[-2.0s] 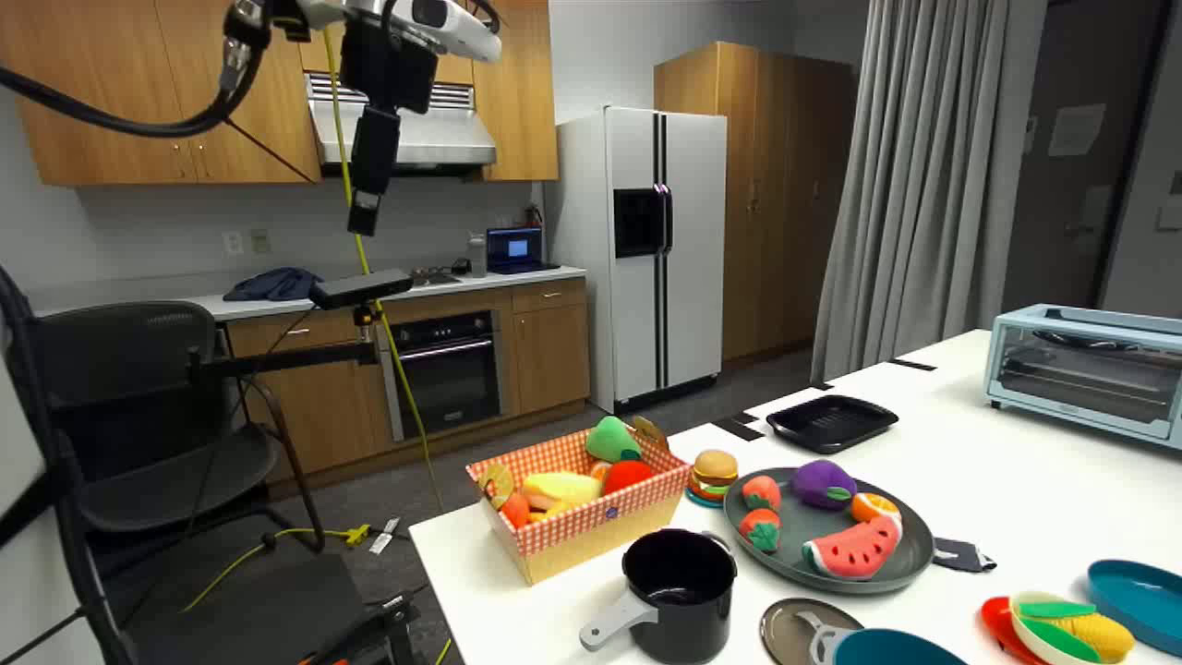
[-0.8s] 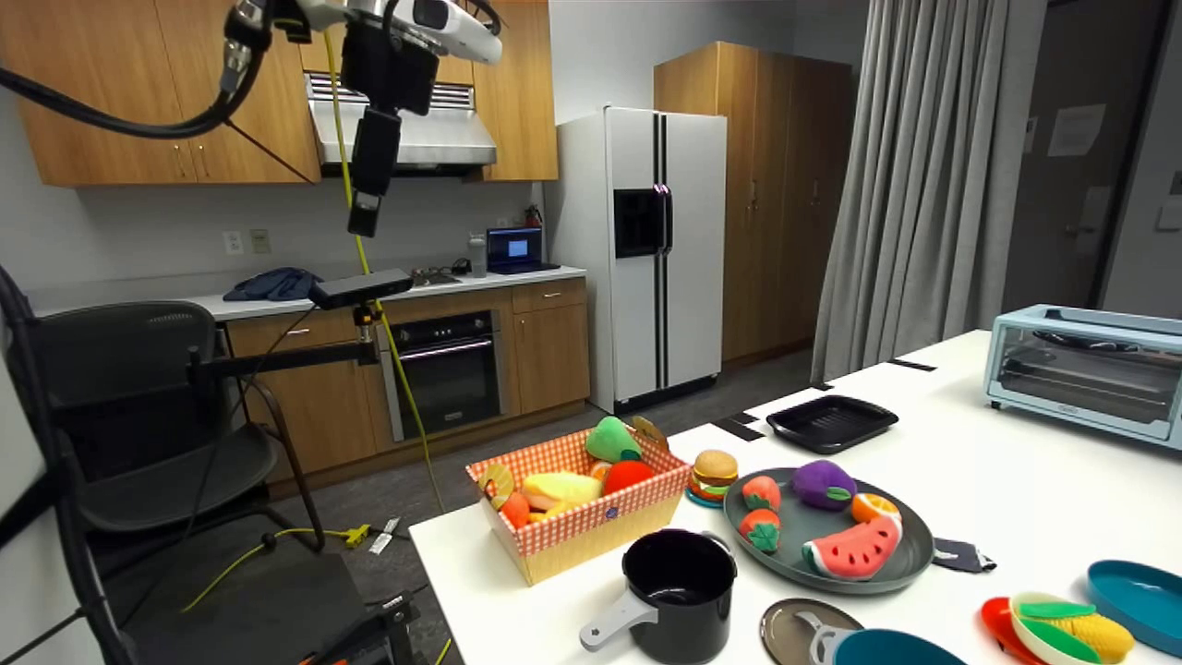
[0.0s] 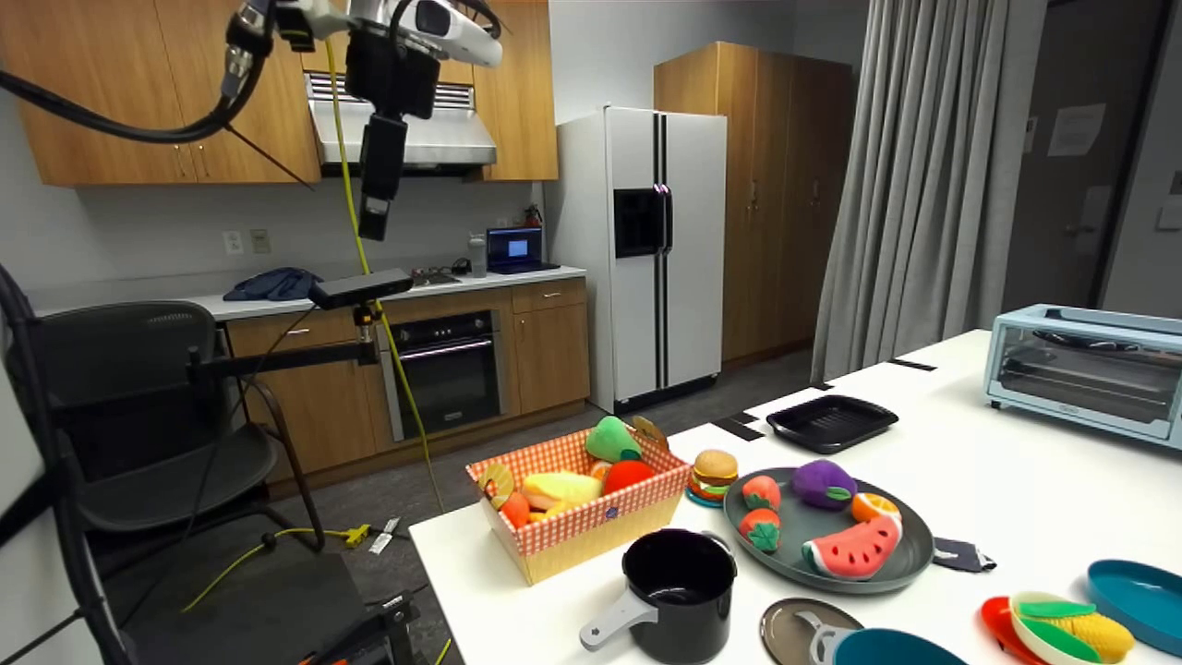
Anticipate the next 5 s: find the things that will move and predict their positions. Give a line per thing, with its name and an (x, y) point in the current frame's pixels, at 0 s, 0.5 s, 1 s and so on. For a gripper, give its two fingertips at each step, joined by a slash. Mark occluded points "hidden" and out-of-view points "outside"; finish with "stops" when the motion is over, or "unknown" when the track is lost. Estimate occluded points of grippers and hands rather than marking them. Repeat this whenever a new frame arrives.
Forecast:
gripper: (375, 237)/(373, 222) (421, 243)/(412, 226) (428, 249)/(418, 231) (428, 249)/(418, 231) (435, 259)/(425, 241) (506, 265)/(489, 251) (583, 265)/(559, 254) (638, 261)/(589, 251) (654, 233)/(589, 227) (647, 231)/(582, 225) (656, 274)/(595, 266)

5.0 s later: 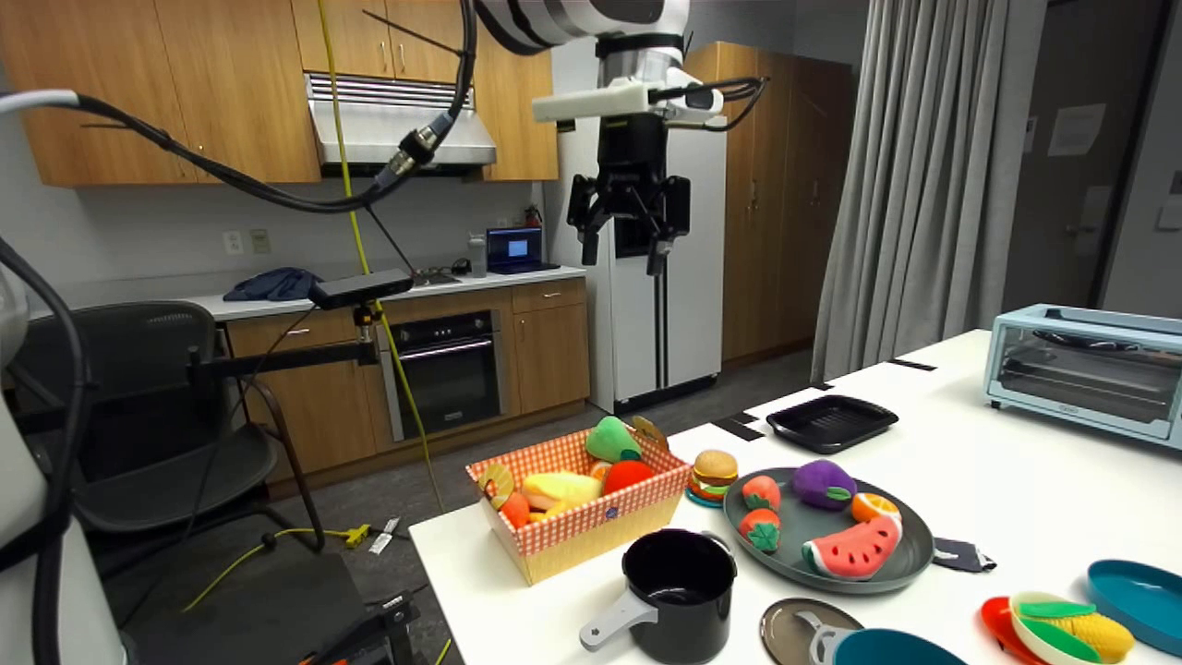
gripper: (656, 274)/(595, 266) (715, 316)/(655, 311) (778, 360)/(718, 352) (788, 402)/(732, 388) (849, 417)/(790, 401) (869, 413)/(809, 397) (860, 443)/(800, 424) (954, 498)/(867, 487) (1046, 559)/(921, 564) (999, 589)/(875, 595) (918, 605)/(811, 615)

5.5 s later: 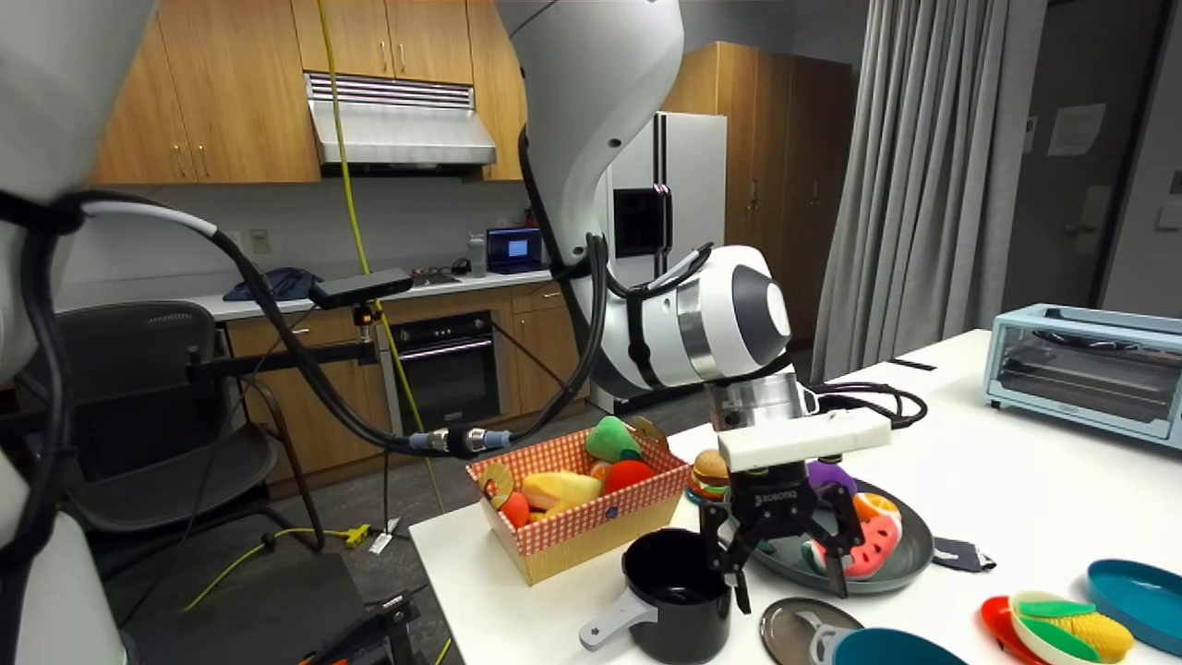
glass lid with gray knob: (815, 637) (815, 637) (815, 637) (815, 637) (815, 637) (815, 637) (815, 637) (818, 632) (821, 628) (831, 613) (854, 579)
gripper: (836, 593)/(750, 609) (829, 569)/(749, 587) (849, 561)/(769, 580) (848, 562)/(768, 581) (859, 564)/(777, 582) (879, 585)/(794, 602) (886, 614)/(799, 630) (851, 636)/(812, 644) (835, 633)/(822, 635) (846, 610)/(833, 613) (869, 569)/(856, 572)

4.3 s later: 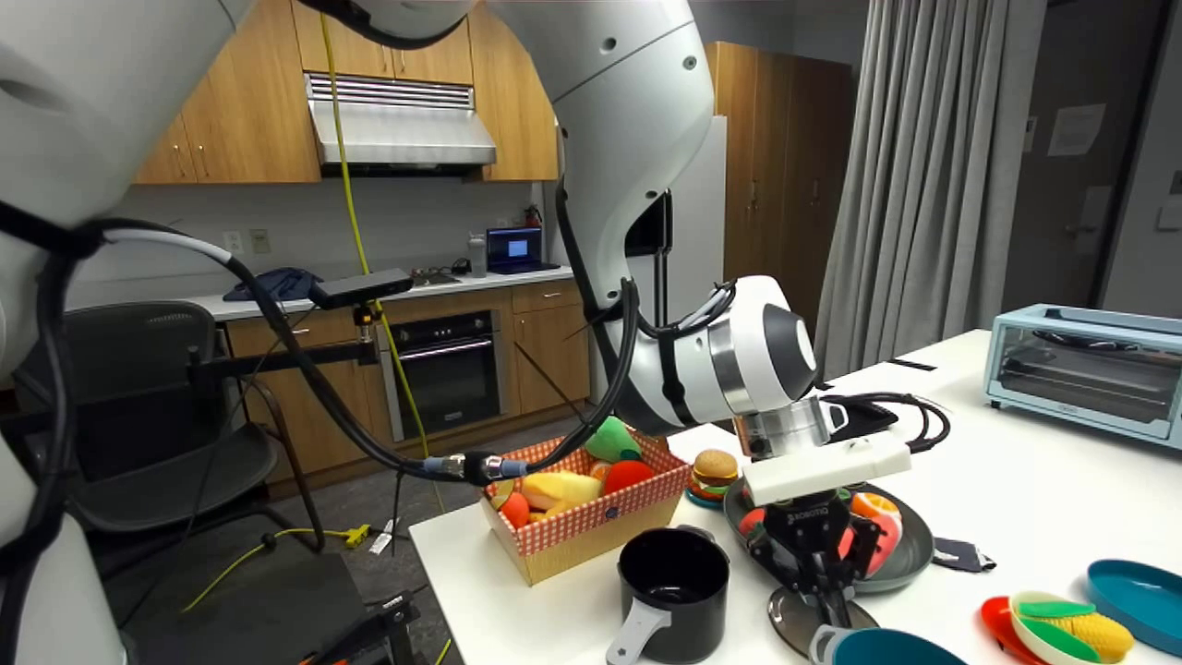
glass lid with gray knob: (824, 624) (846, 590) (870, 558) (912, 541) (965, 553) (980, 595) (996, 637) (997, 663) (956, 663) (892, 663) (862, 651)
gripper: (841, 622)/(828, 624) (862, 580)/(849, 583) (880, 552)/(867, 556) (927, 530)/(912, 533) (995, 548)/(976, 550) (1037, 612)/(1016, 615) (1028, 661)/outside outside outside outside (877, 640)/(861, 646)

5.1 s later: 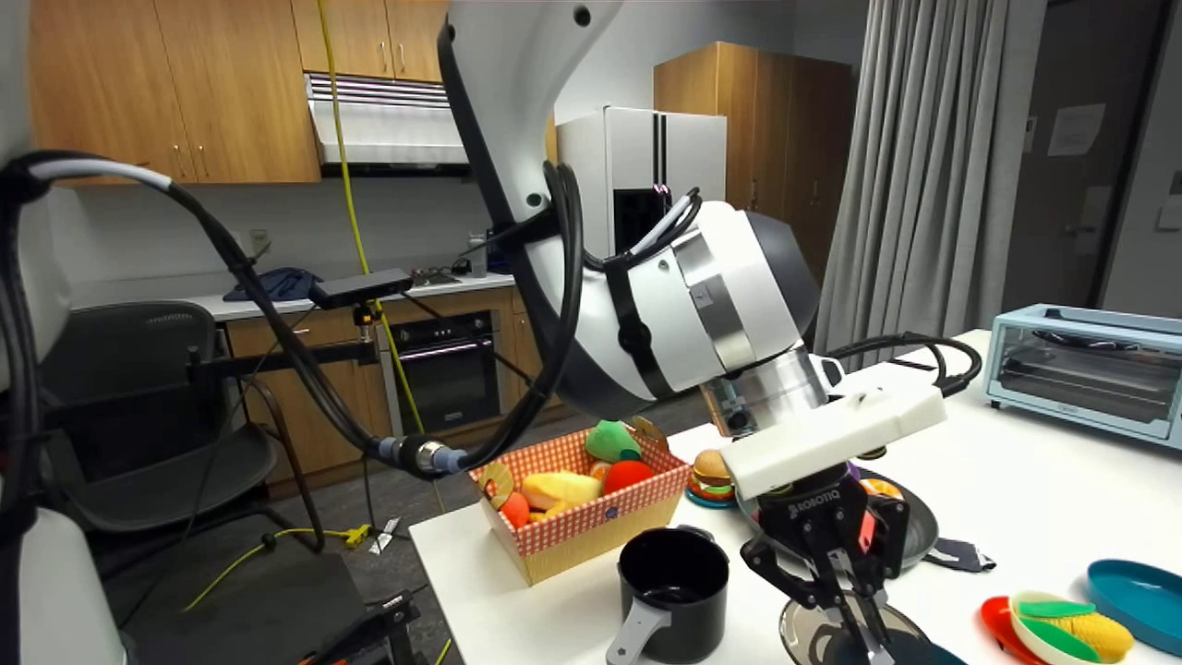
glass lid with gray knob: (859, 648) (876, 628) (899, 618) (935, 629) (962, 653) (946, 658) (930, 662) (920, 663) stops
gripper: (877, 636)/(861, 642) (892, 615)/(876, 621) (915, 604)/(898, 609) (955, 616)/(937, 621) (1001, 656)/(982, 662) outside outside (959, 655)/outside (971, 632)/outside (915, 586)/(803, 603) (838, 499)/(743, 490)

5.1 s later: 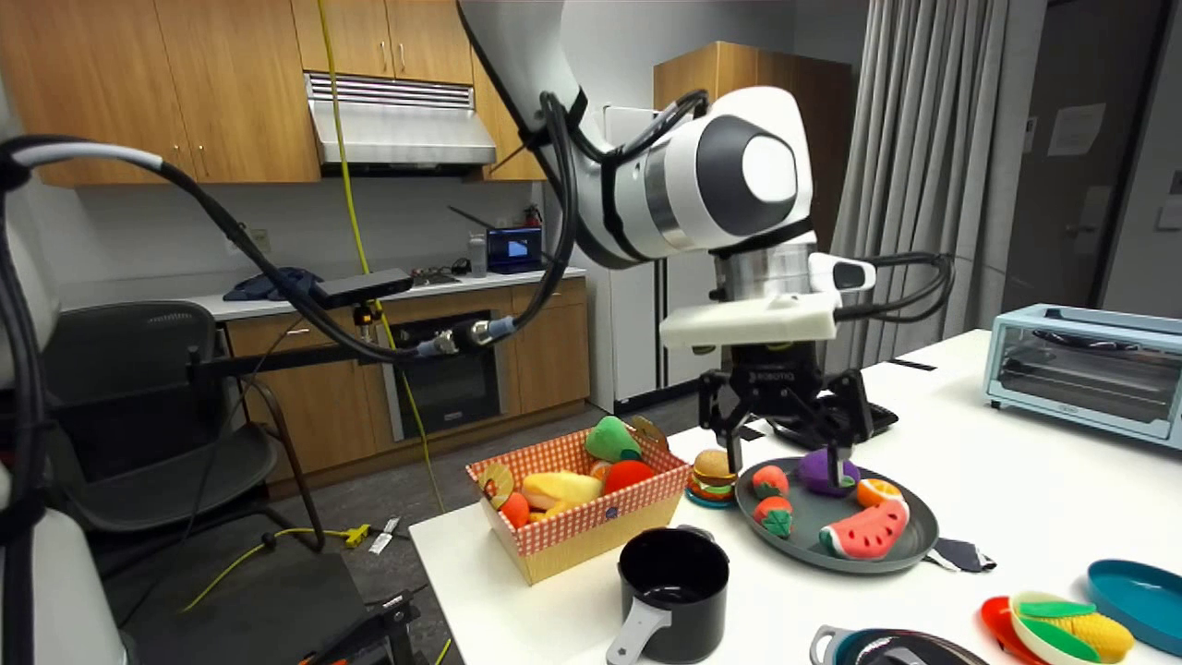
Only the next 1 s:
gripper: (835, 485)/(742, 474) (852, 410)/(773, 396) (869, 401)/(791, 390)

